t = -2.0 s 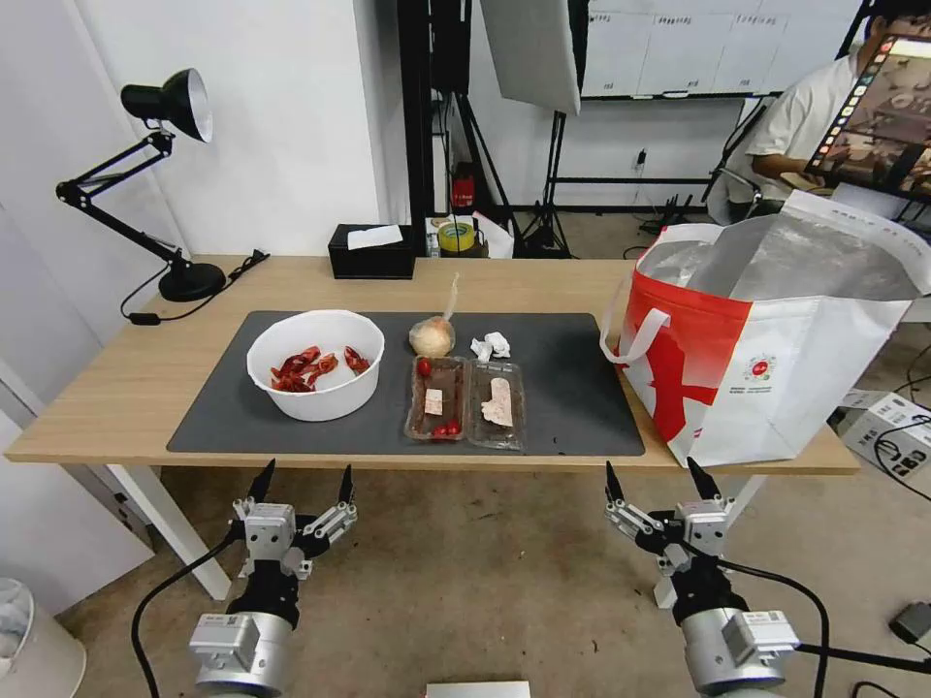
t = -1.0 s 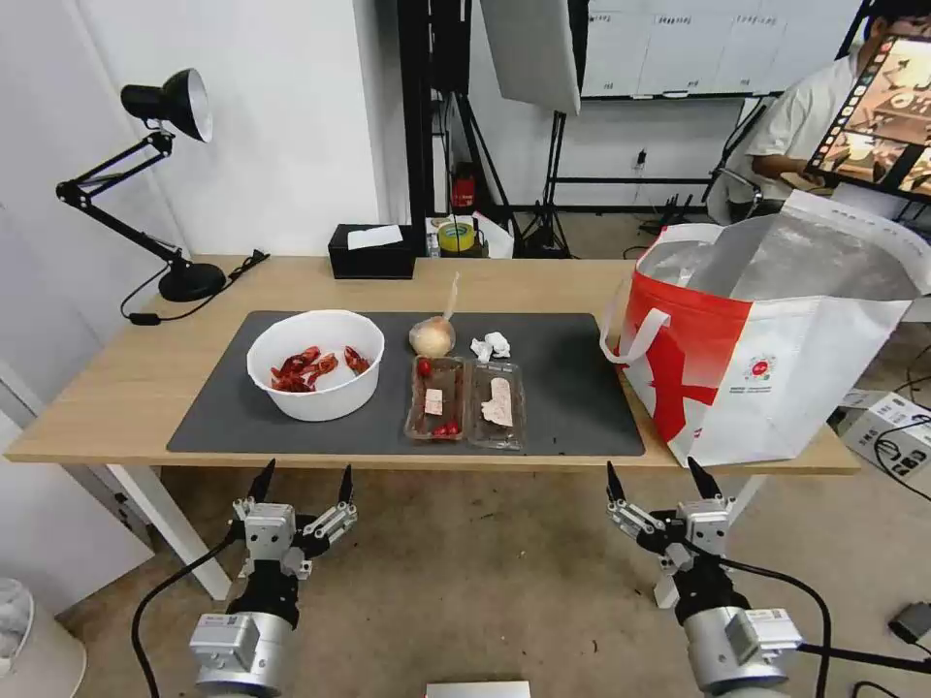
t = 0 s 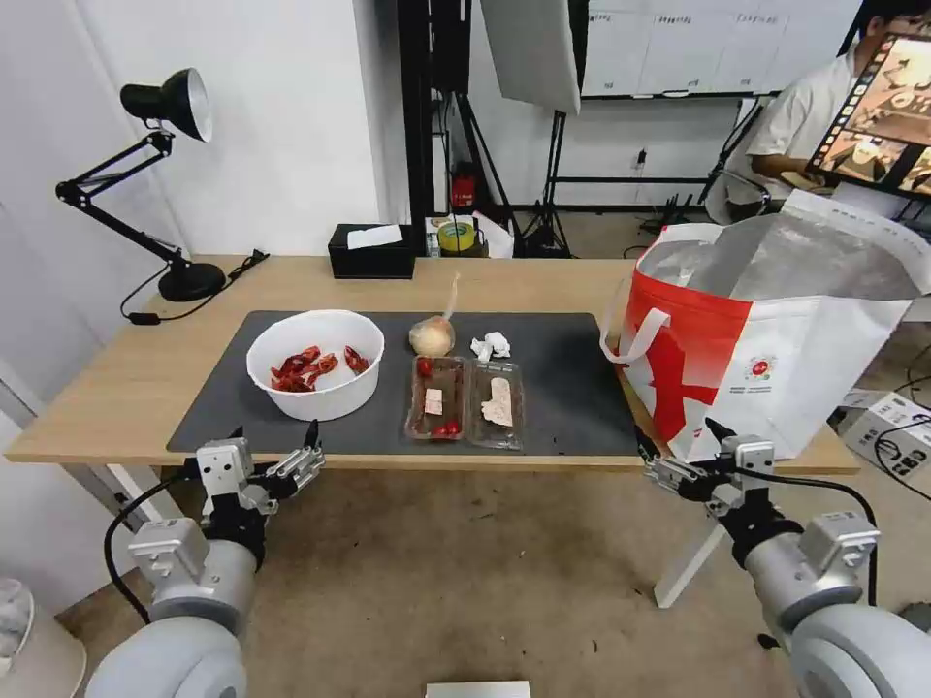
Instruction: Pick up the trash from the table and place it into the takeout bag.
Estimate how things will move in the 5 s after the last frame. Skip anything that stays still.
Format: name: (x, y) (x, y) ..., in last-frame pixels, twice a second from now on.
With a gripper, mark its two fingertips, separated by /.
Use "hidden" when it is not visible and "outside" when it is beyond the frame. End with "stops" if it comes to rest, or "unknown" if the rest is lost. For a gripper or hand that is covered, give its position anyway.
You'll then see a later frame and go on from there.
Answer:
robot's left gripper: (239, 433)/(317, 422) (237, 438)/(316, 430) (239, 461)/(317, 454) (242, 476)/(319, 469) (242, 473)/(319, 466) (233, 469)/(310, 459) (226, 476)/(304, 466) stops
robot's right gripper: (709, 424)/(637, 431) (690, 423)/(620, 431) (663, 434)/(596, 446) (645, 449)/(581, 460) (582, 447)/(534, 438) (521, 463)/(496, 425) (485, 461)/(463, 418) (479, 455)/(463, 409) stops

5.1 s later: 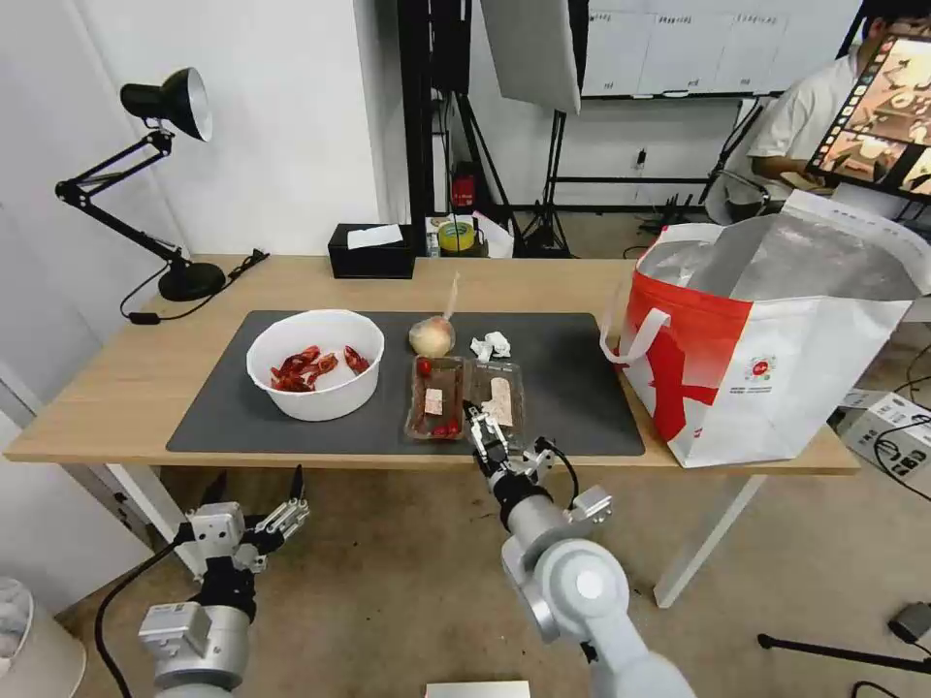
clear plastic clamshell container: (465, 403) (466, 402) (467, 401) (466, 398) (463, 392) (451, 393) (436, 396) stops
robot's right gripper: (476, 452)/(463, 405) (478, 448)/(467, 401) (486, 448)/(475, 401) (502, 434)/(487, 389) (518, 409)/(496, 369) (485, 387)/(462, 348) (449, 404)/(416, 369) (471, 340)/(428, 329) (454, 332)/(434, 340) (442, 353)/(442, 353) (438, 357)/(438, 357)

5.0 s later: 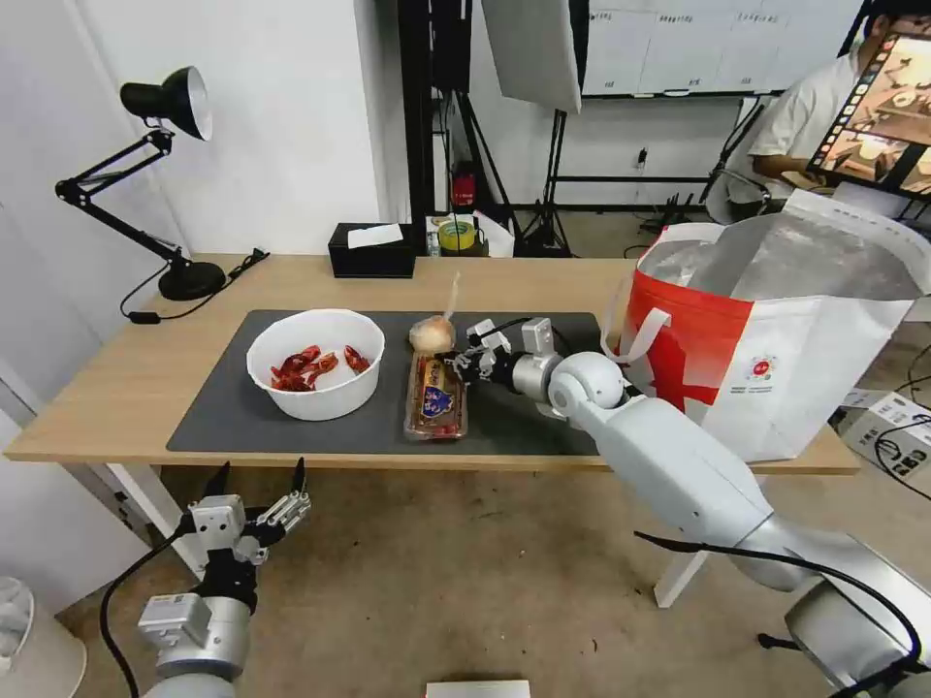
robot's left gripper: (226, 468)/(303, 461) (229, 469)/(306, 462) (237, 465)/(312, 459) (285, 434)/(350, 427) (363, 434)/(403, 411) (367, 417)/(401, 391) (383, 420)/(417, 395) (390, 423)/(424, 396) (392, 423)/(426, 396) (397, 419)/(431, 390) (400, 421)/(436, 390)

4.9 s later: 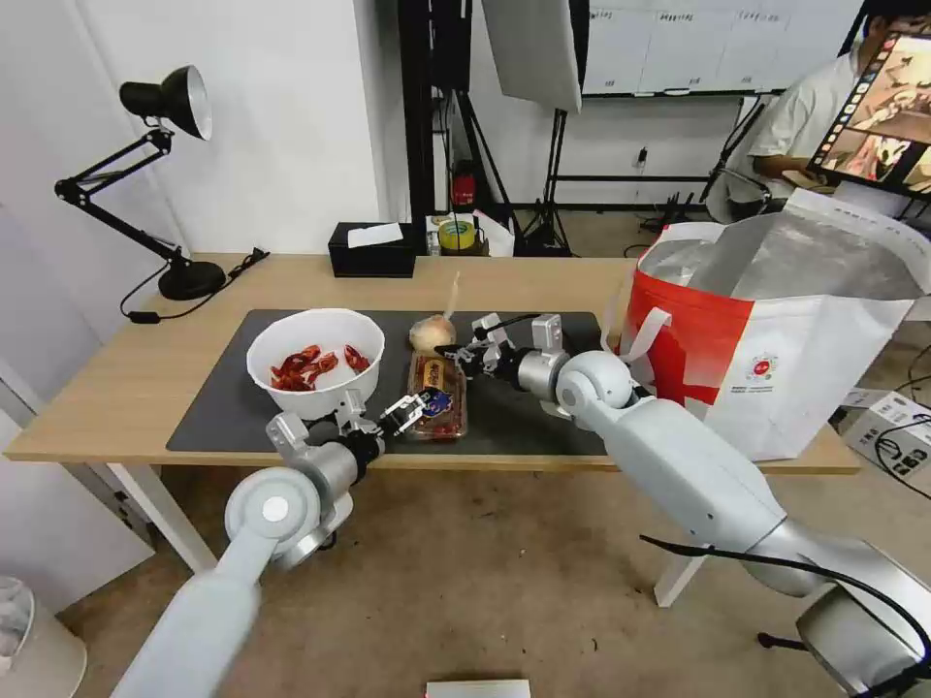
clear plastic clamshell container: (436, 396) (436, 396) (436, 396) (436, 396) (443, 392) (448, 390) (448, 389) (447, 385) (441, 372) (445, 361) (464, 327)
robot's left gripper: (400, 421)/(435, 390) (403, 414)/(438, 382) (408, 413)/(442, 381) (411, 414)/(445, 383) (421, 410)/(443, 390) (433, 404)/(435, 402) (434, 403)/(434, 403) (431, 399)/(431, 399) (423, 384)/(423, 384) (428, 375)/(428, 375) (445, 340)/(445, 340)
robot's right gripper: (438, 350)/(438, 350) (439, 349)/(439, 349) (442, 349)/(442, 349) (444, 350)/(443, 350) (443, 350)/(442, 350) (445, 348)/(445, 348) (450, 338)/(450, 339) (491, 328)/(485, 330) (569, 356)/(531, 370) (630, 403)/(574, 418) (657, 455)/(598, 470)

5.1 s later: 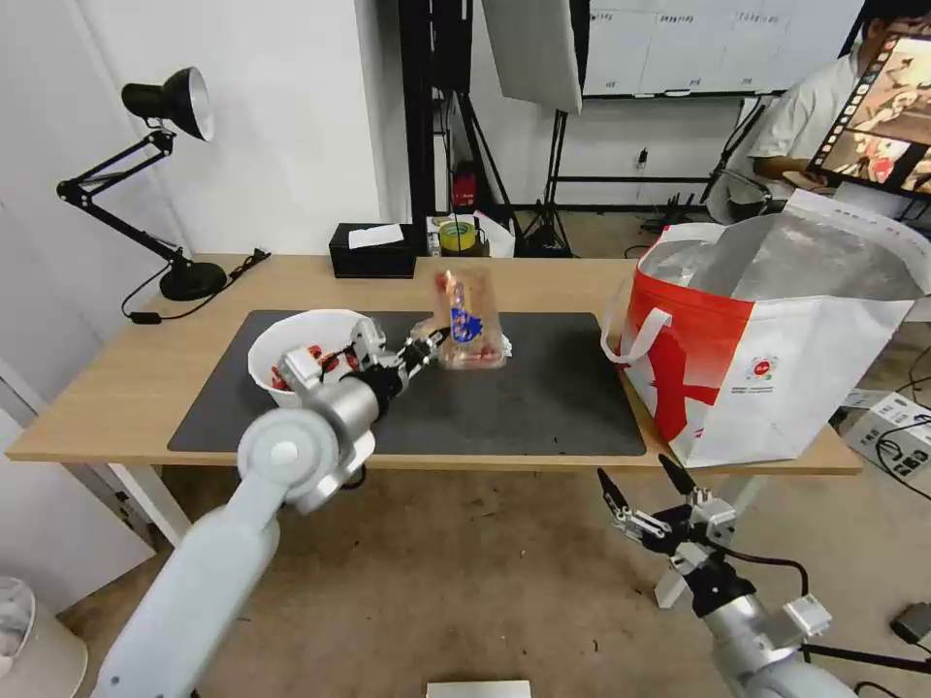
clear plastic clamshell container: (468, 318) (531, 261) (604, 210) (703, 193) (723, 218) (733, 233) (739, 241) hidden hidden hidden hidden
robot's left gripper: (452, 324)/(452, 324) (498, 257)/(498, 257) (583, 220)/(583, 220) (685, 203)/(685, 203) (705, 237)/(705, 237) (715, 259)/(716, 259) (700, 268)/(732, 265) (668, 241)/(746, 229) (561, 234)/(629, 222) (459, 281)/(519, 289) (380, 327)/(439, 352)
robot's right gripper: (661, 462)/(602, 476) (655, 471)/(595, 485) (652, 477)/(592, 490) (655, 481)/(595, 492) (650, 484)/(591, 495) (651, 487)/(592, 497) (647, 487)/(589, 497) (642, 485)/(584, 495) (641, 473)/(583, 484) (633, 468)/(575, 480) (632, 466)/(574, 477)

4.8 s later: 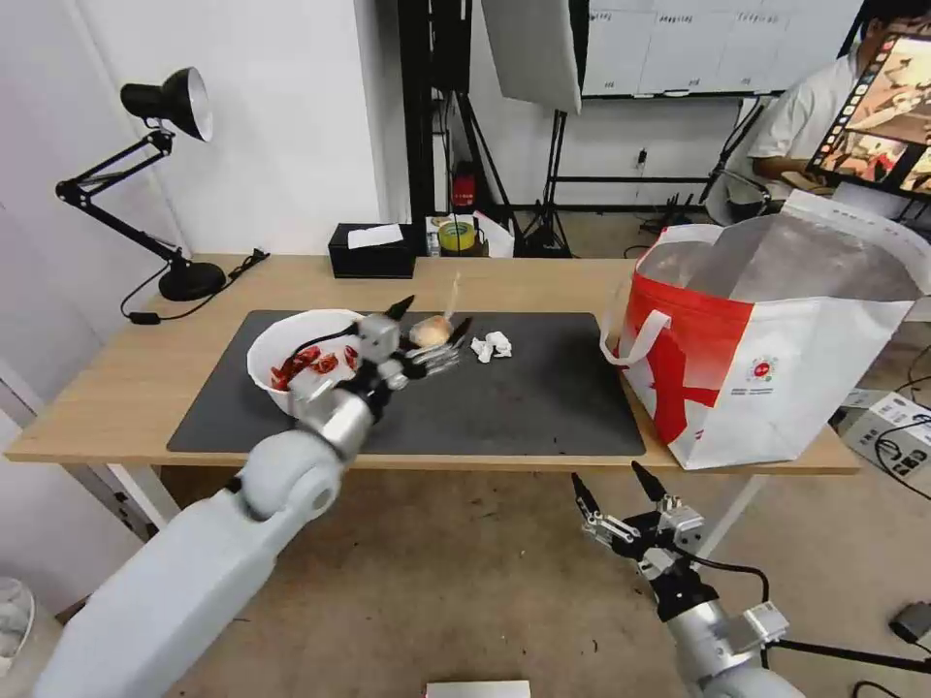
robot's left gripper: (408, 302)/(466, 325) (333, 373)/(394, 393) (293, 436)/(358, 450) (292, 437)/(357, 452) (296, 435)/(360, 450) (288, 431)/(352, 446) (278, 433)/(343, 447) stops
robot's right gripper: (633, 466)/(574, 478) (635, 463)/(576, 474) (651, 469)/(590, 479) (650, 479)/(587, 492) (639, 465)/(577, 480) (598, 387)/(541, 407) (566, 342)/(512, 357) (539, 327)/(489, 333) (521, 327)/(473, 334) (509, 329)/(463, 337) (506, 334)/(469, 341)

